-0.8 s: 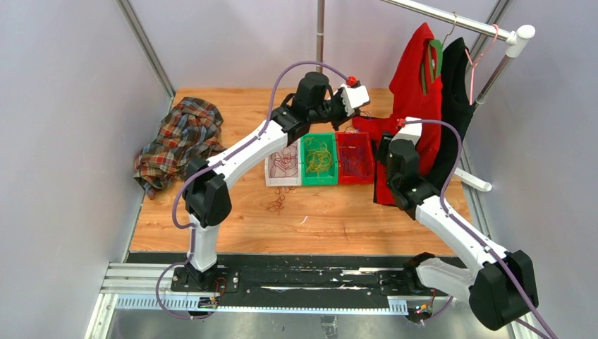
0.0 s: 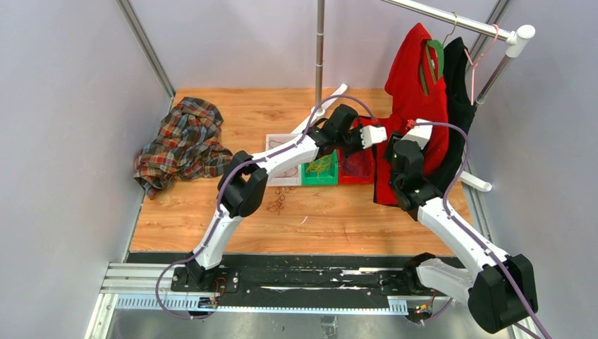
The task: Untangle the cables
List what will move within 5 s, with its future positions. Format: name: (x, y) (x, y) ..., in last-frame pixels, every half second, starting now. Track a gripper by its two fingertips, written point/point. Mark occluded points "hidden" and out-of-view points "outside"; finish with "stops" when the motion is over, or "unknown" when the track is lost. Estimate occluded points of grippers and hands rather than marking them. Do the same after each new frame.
thin red cable: (278, 199) (278, 199) (278, 199) (278, 200) (277, 199) (277, 196) (275, 191) (276, 186) (281, 161) stops
robot's left gripper: (363, 148)/(363, 148) (353, 136)/(357, 158) (307, 117)/(316, 144) (258, 190)/(268, 207) (267, 196)/(274, 208) (271, 187)/(271, 187) (265, 185)/(265, 185) (266, 177)/(266, 177) (269, 150)/(269, 150) (274, 133)/(274, 133) (278, 136)/(278, 136)
robot's right gripper: (396, 142)/(411, 146) (397, 142)/(412, 146) (392, 142)/(409, 146) (381, 145)/(396, 148) (377, 153)/(389, 155) (350, 154)/(362, 153) (283, 180)/(294, 165) (271, 182)/(275, 176) (287, 184)/(299, 175) (305, 170)/(325, 162) (319, 164)/(339, 159)

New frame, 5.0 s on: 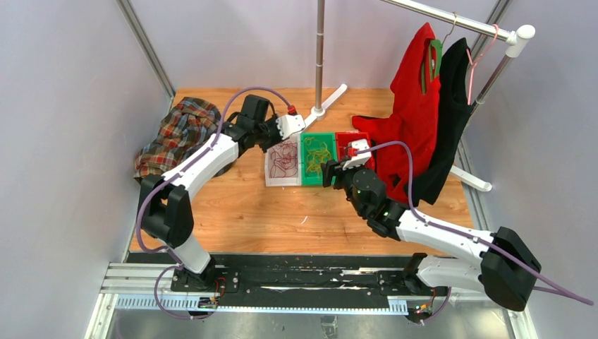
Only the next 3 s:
robot's left gripper: (278, 139)/(278, 139) (276, 140)/(286, 162) (229, 115)/(253, 131) (216, 173)/(240, 181) (214, 162)/(239, 168) (213, 164)/(238, 168) (209, 164)/(235, 167)
robot's right gripper: (322, 163)/(342, 158) (337, 160)/(359, 157) (375, 157)/(400, 160) (412, 179)/(436, 187) (408, 181)/(431, 186) (398, 170)/(421, 172) (399, 170)/(422, 173)

